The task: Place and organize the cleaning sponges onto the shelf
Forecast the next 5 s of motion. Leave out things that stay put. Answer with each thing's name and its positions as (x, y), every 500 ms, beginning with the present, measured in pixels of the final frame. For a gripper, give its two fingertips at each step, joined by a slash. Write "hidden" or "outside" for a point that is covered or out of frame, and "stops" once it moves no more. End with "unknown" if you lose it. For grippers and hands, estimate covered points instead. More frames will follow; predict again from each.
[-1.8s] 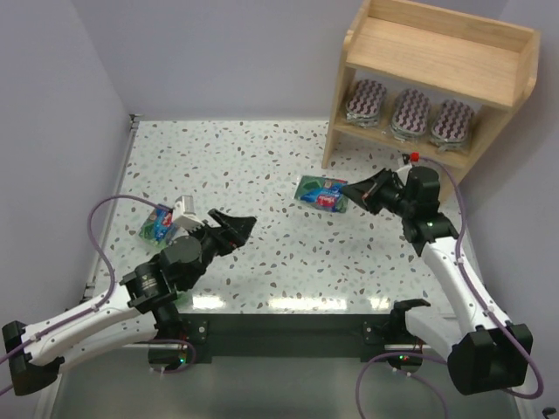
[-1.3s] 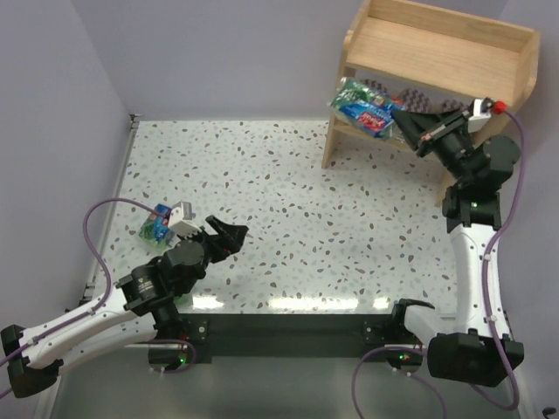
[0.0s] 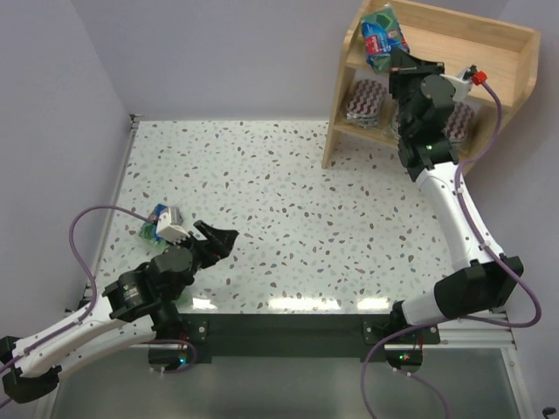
green sponge pack with blue label: (383, 39) (379, 33) (376, 28) stops
green sponge pack with blue label: (161, 225) (161, 225) (161, 225) (161, 225) (161, 225) (161, 225) (163, 226) (179, 228) (223, 234) (258, 239) (275, 244)
robot's left gripper: (217, 239)/(236, 231) (215, 240)/(234, 231) (213, 242)/(233, 233) (205, 242)/(227, 230) (187, 241)/(214, 227) (172, 236)/(199, 219) (130, 237)/(151, 213) (139, 249)/(151, 225) (197, 237)/(209, 221) (234, 234)/(248, 221) (258, 231)/(271, 220)
robot's right gripper: (395, 49)/(395, 49) (385, 46)/(385, 47) (381, 35)/(380, 39) (373, 39)/(373, 60) (373, 59)/(377, 79) (350, 115)/(363, 124) (328, 200)/(343, 204) (326, 208)/(341, 210) (325, 213)/(340, 216) (314, 225)/(330, 228) (291, 241)/(309, 241)

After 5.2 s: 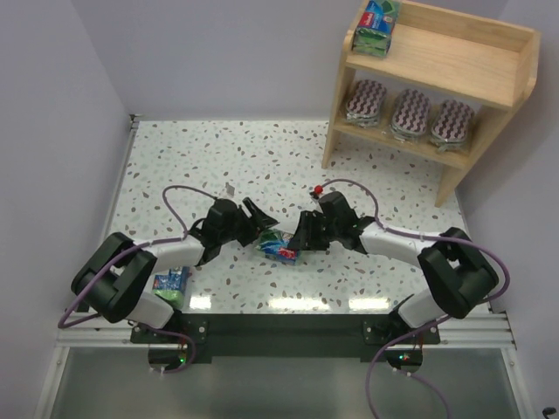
green sponge pack with blue label: (279, 246) (292, 226) (340, 153) (393, 88) (430, 40) (424, 38) (418, 37) stops
robot's left gripper: (263, 232)/(276, 222) (245, 218)/(259, 206) (215, 205)/(232, 193) (213, 214)/(231, 203) (208, 219)/(226, 208) (206, 220)/(225, 209) (194, 219)/(216, 205) (157, 237)/(183, 218) (166, 252)/(193, 235) (194, 259)/(195, 258) (188, 241)/(202, 232)
robot's right gripper: (289, 246)/(299, 247) (310, 227)/(312, 228) (370, 129)/(371, 130) (442, 70)/(443, 73) (434, 56)/(434, 60) (428, 44)/(424, 56) (427, 26)/(422, 52) (386, 106)/(402, 115) (339, 193)/(357, 197) (333, 214)/(350, 216) (332, 213)/(349, 216)

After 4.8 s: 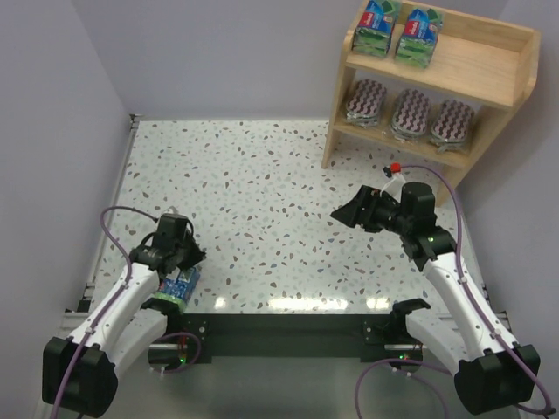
green sponge pack with barcode label: (177, 286) (177, 286) (191, 280) (211, 269) (227, 259) (227, 259) (227, 260) (227, 260) (246, 241) (319, 157) (419, 67)
robot's left gripper: (203, 256)/(203, 256) (173, 256)/(195, 239) (171, 279)/(189, 262) (217, 252)/(222, 249) (283, 222)/(286, 222) (231, 216)/(232, 216) (205, 234)/(205, 234) (202, 245)/(202, 245) (202, 245)/(203, 245) (204, 227)/(204, 226) (205, 225)/(205, 225)
robot's right gripper: (332, 213)/(349, 216) (332, 214)/(348, 217) (330, 220)/(346, 223) (329, 221)/(346, 225) (329, 224)/(346, 227) (306, 245)/(321, 244) (254, 252)/(270, 244) (237, 256)/(254, 249) (260, 245)/(260, 245) (331, 167)/(331, 167) (439, 86)/(440, 87)

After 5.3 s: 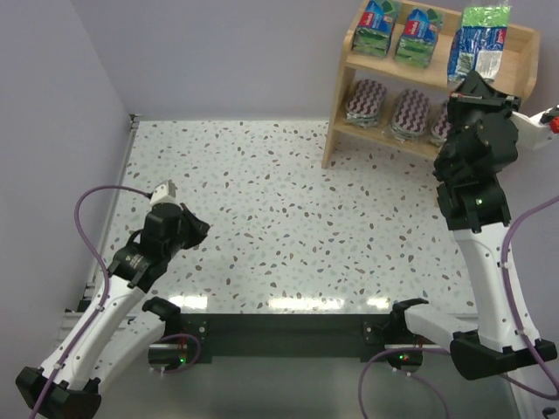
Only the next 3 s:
green sponge pack with barcode label: (479, 43) (481, 46) (484, 50) stops
robot's left gripper: (207, 225)/(207, 225) (206, 225)/(206, 224) (206, 227)/(208, 226) (198, 231)/(221, 220) (203, 219)/(229, 212) (216, 209)/(241, 207) (218, 201)/(241, 206)
robot's right gripper: (477, 72)/(477, 73) (512, 68)/(512, 68) (495, 64)/(495, 65) (505, 35)/(497, 71) (419, 105)/(434, 116) (373, 196)/(396, 195) (382, 198)/(409, 199)

